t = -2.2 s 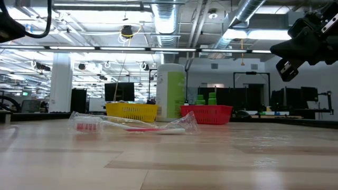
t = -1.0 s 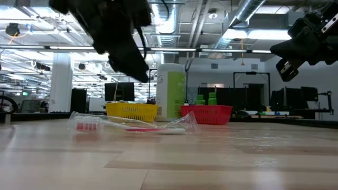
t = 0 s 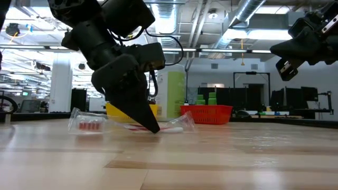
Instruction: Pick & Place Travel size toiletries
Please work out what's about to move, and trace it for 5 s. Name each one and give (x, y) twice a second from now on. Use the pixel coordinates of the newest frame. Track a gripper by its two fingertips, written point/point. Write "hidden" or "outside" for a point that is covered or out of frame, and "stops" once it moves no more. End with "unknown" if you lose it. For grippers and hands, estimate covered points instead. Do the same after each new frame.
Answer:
robot's left gripper: (154, 136)/(153, 136) (152, 122)/(152, 122) outside outside outside outside outside outside outside outside outside

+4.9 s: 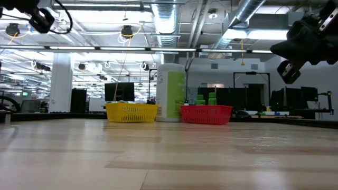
robot's left gripper: outside outside outside outside (47, 14)/(46, 13) (83, 47)/(82, 47) (87, 48)/(86, 48) stops
robot's right gripper: (272, 50)/(271, 51) (284, 2)/(284, 3) (284, 10)/(283, 11) (286, 24)/(285, 24) (303, 31)/(302, 31) (275, 44)/(274, 45) (274, 32)/(274, 32) (274, 40)/(274, 40) (271, 42)/(271, 43) stops

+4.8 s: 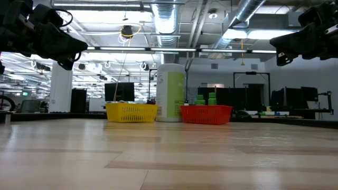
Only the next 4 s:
robot's left gripper: (87, 47)/(87, 46) (85, 32)/(84, 32) (84, 23)/(83, 23) stops

